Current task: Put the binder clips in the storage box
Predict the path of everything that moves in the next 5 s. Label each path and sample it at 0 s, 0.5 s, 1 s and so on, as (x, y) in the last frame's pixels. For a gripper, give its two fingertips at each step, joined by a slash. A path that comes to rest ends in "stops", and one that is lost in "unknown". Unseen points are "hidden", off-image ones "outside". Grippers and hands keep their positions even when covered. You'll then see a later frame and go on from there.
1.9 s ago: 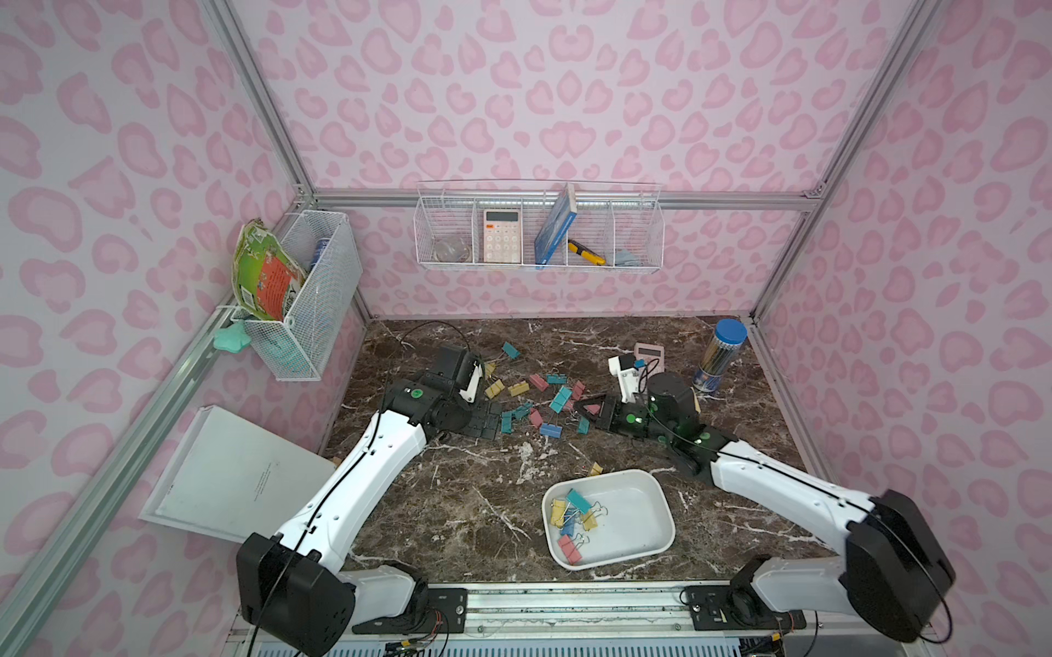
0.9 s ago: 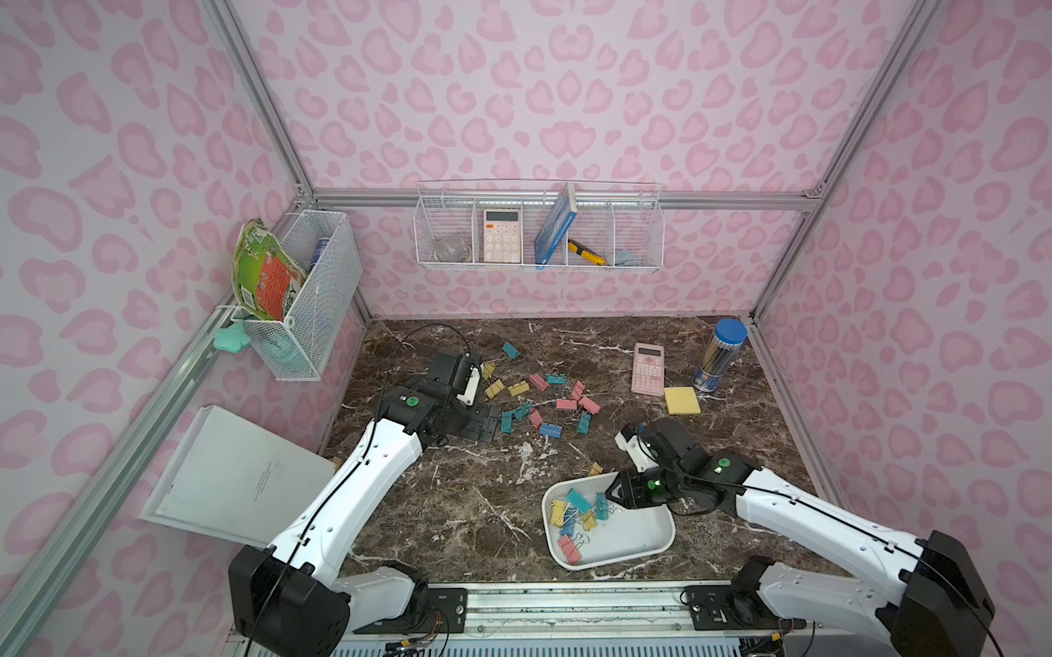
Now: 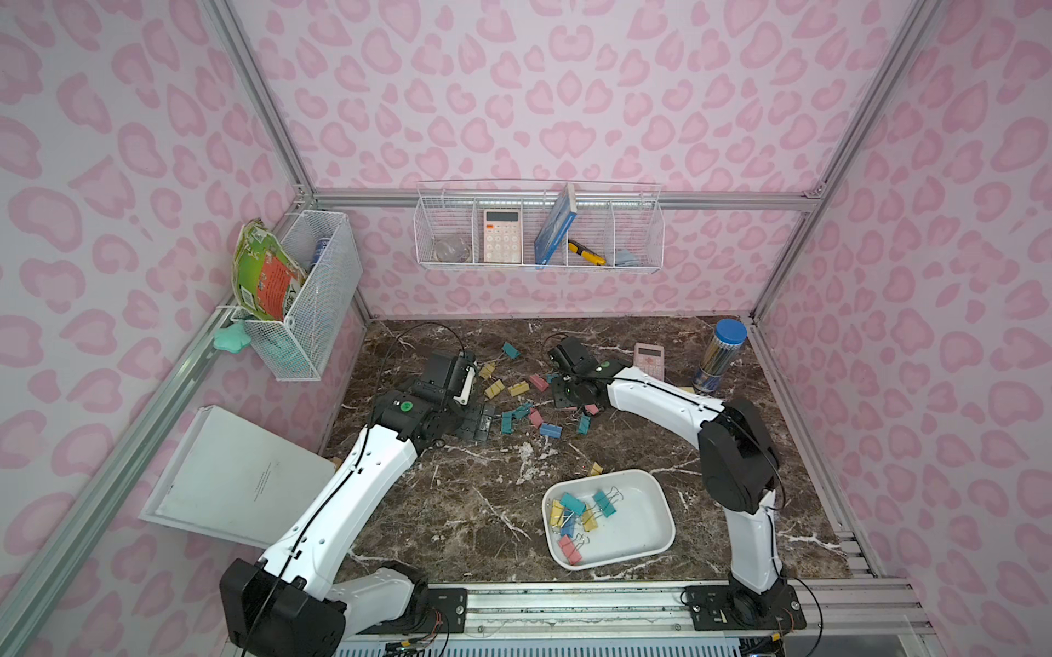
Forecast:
teal binder clip: (584, 424) (582, 425) (587, 427) (585, 425) (588, 441) (592, 488) (596, 534) (597, 544) stops
robot's right gripper: (559, 393)/(577, 390) (569, 411)/(579, 409) (580, 412)/(582, 412) (584, 416)/(585, 416) (610, 436)/(611, 436) (616, 515)/(616, 515) (608, 486)/(618, 488) (579, 378)/(591, 380) (553, 369)/(568, 368) (561, 381)/(574, 377) (572, 379)/(578, 378)

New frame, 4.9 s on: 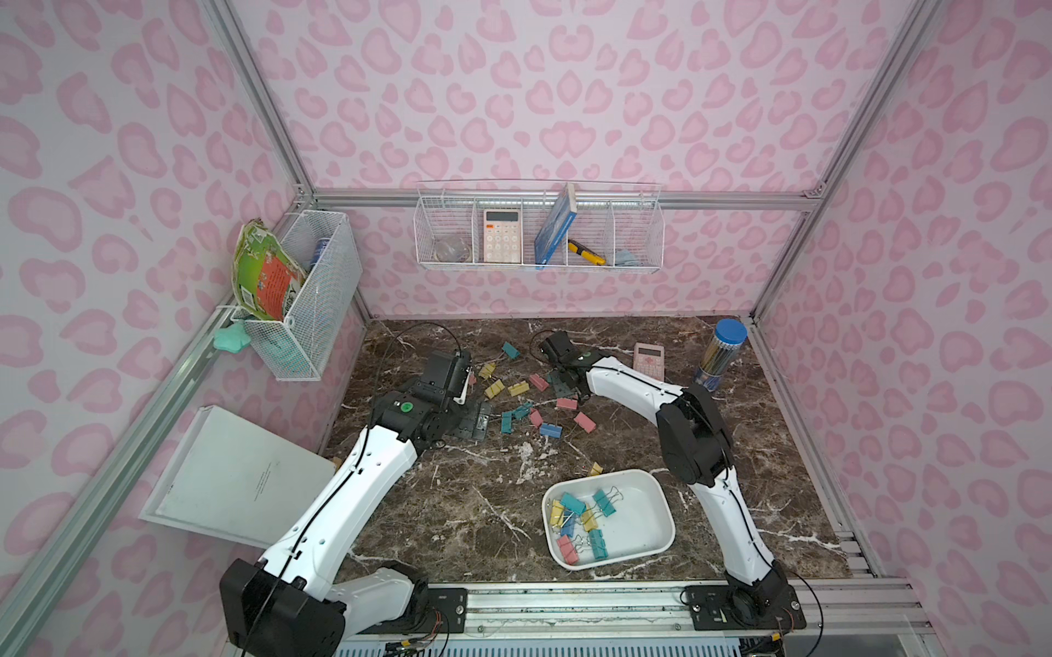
pink binder clip: hidden hidden (600, 486) (576, 509) (558, 533) stops
robot's right gripper: (570, 380)/(577, 378) (594, 369)/(596, 369) (616, 431)/(618, 431) (575, 503)/(575, 503) (566, 492)/(577, 491) (584, 383)/(596, 383) (549, 399)/(574, 384) (554, 411)/(577, 395) (559, 409)/(571, 402) (565, 405)/(574, 400) (583, 408)/(593, 404)

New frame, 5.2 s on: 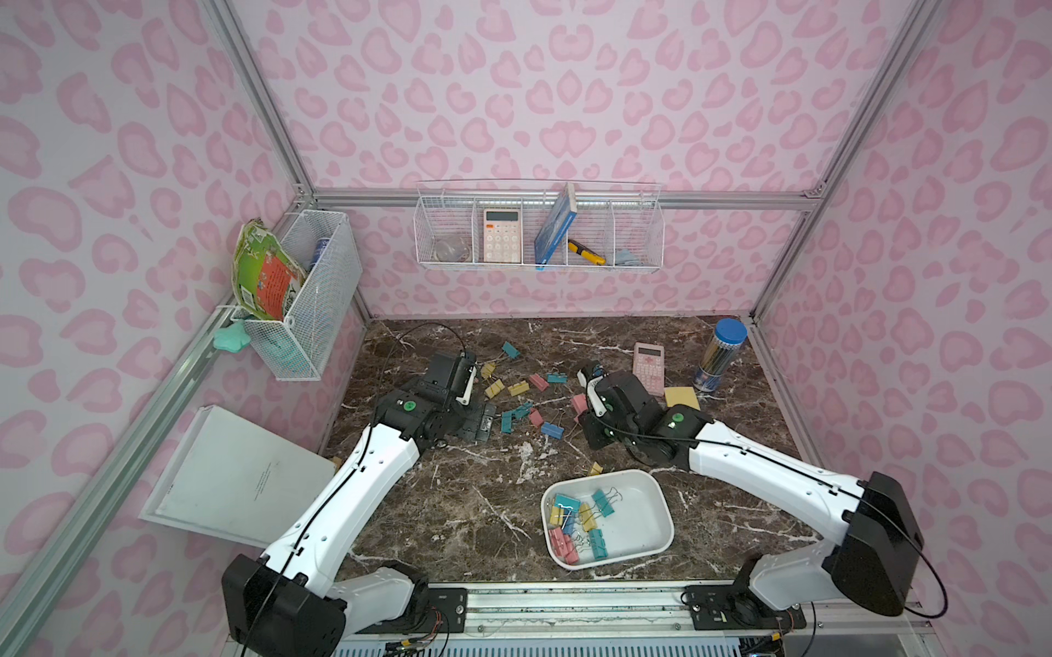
pink binder clip: (579, 402) (575, 478) (569, 519) stops
robot's right gripper: (580, 420)/(590, 415) (577, 496)/(586, 488) (576, 529)/(585, 520) (592, 429)/(612, 427) (581, 407)/(601, 403) (578, 432)/(599, 423) (577, 432)/(595, 423) (580, 427)/(589, 422) (585, 421)/(598, 415) (559, 410)/(591, 419) (574, 415)/(607, 434)

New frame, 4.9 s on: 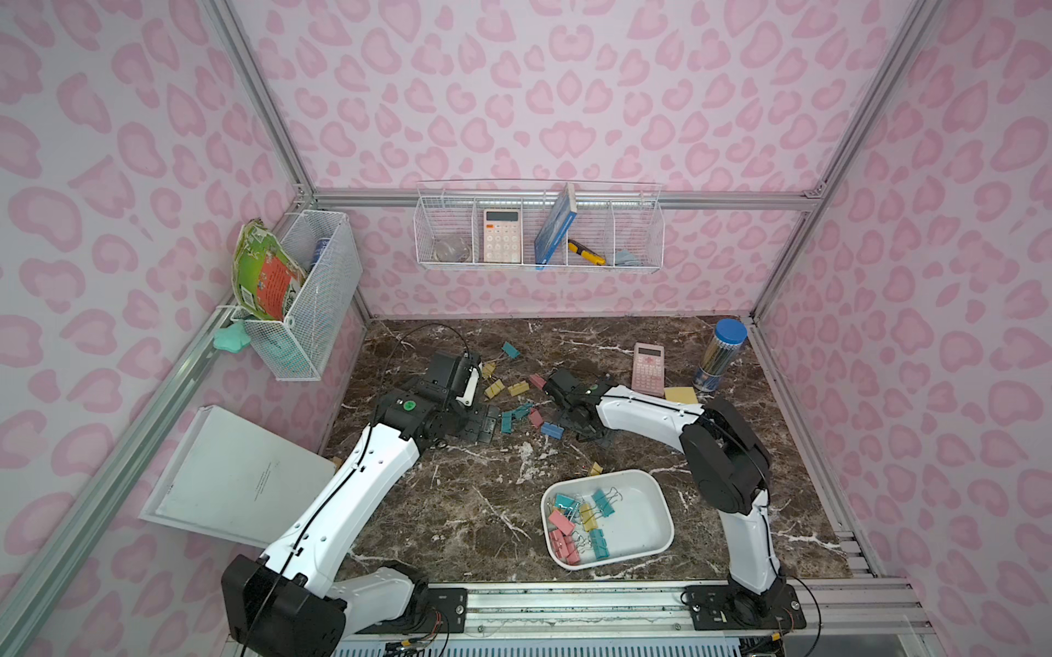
robot's right gripper: (569, 414)/(604, 433) (582, 422)/(607, 435) (572, 419)/(604, 441) (576, 426)/(603, 447) (577, 425)/(605, 449) (582, 430)/(606, 450) (587, 435)/(605, 449) (587, 426)/(604, 439) (610, 399)/(630, 413) (618, 440)/(641, 441) (593, 512)/(617, 502)

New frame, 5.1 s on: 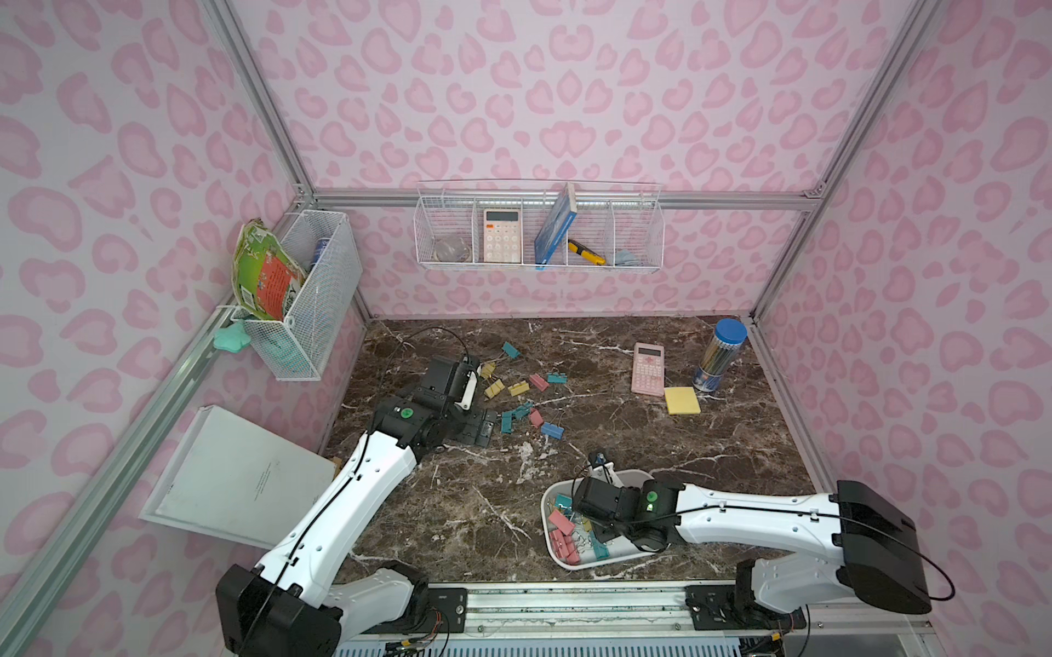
blue binder clip: (552, 430) (552, 430) (552, 432) hidden hidden hidden hidden hidden hidden hidden (625, 524)
robot's left gripper: (445, 410)/(489, 423) (506, 420)/(541, 428) (543, 420)/(566, 427) (539, 425)/(566, 433) (540, 427)/(568, 435) (542, 418)/(574, 429) (549, 421)/(565, 428) (552, 428)/(561, 432) (569, 424)/(579, 430) (590, 511)/(599, 521) (565, 457)/(589, 473)
robot's right gripper: (593, 513)/(616, 504) (614, 439)/(653, 441) (632, 416)/(664, 422) (625, 418)/(656, 423) (622, 416)/(652, 422) (621, 418)/(651, 424) (619, 418)/(648, 424) (617, 417)/(646, 425) (670, 395)/(692, 415) (680, 391)/(699, 409) (598, 373)/(629, 377)

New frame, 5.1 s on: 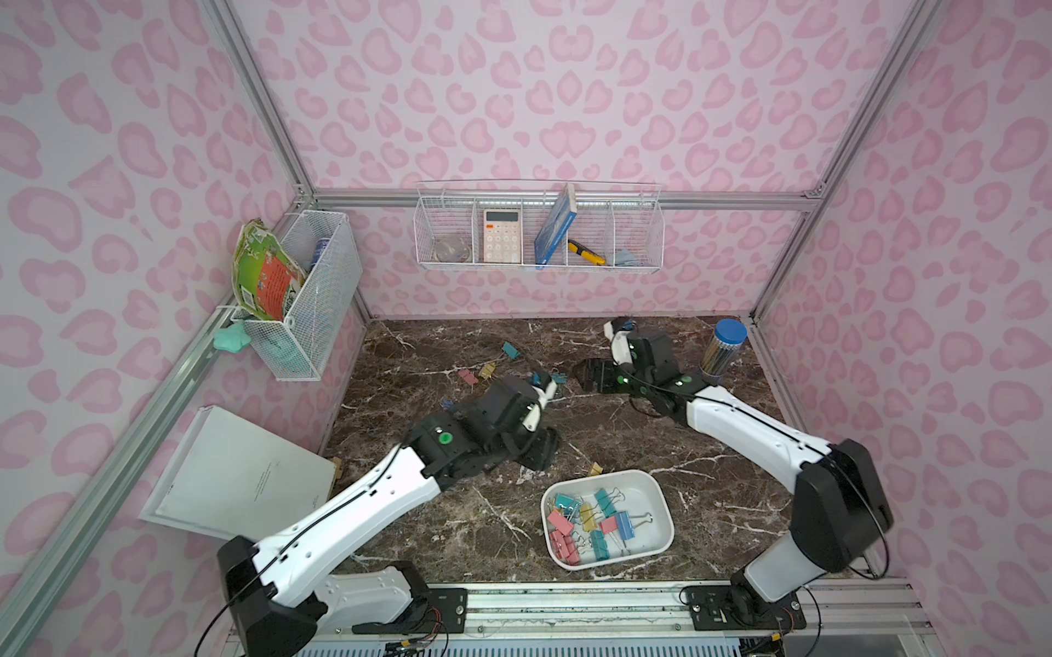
teal binder clip: (556, 378) hidden hidden hidden (602, 419) hidden (615, 534) stops
robot's left gripper: (535, 431)/(561, 443) (444, 419)/(489, 420) (440, 425)/(485, 428) (450, 427)/(494, 433) (457, 424)/(499, 433) (474, 427)/(519, 438) (505, 398)/(537, 402) (525, 401)/(544, 403) (533, 404)/(540, 404) (559, 385)/(566, 386) (626, 473)/(633, 478)
robot's right gripper: (573, 370)/(605, 369) (538, 369)/(572, 366) (548, 379)/(568, 378) (562, 362)/(581, 362) (608, 464)/(628, 460) (589, 509)/(624, 497) (631, 431)/(669, 432) (632, 430)/(665, 433) (628, 431)/(661, 436) (647, 420)/(675, 434) (669, 409)/(691, 428)

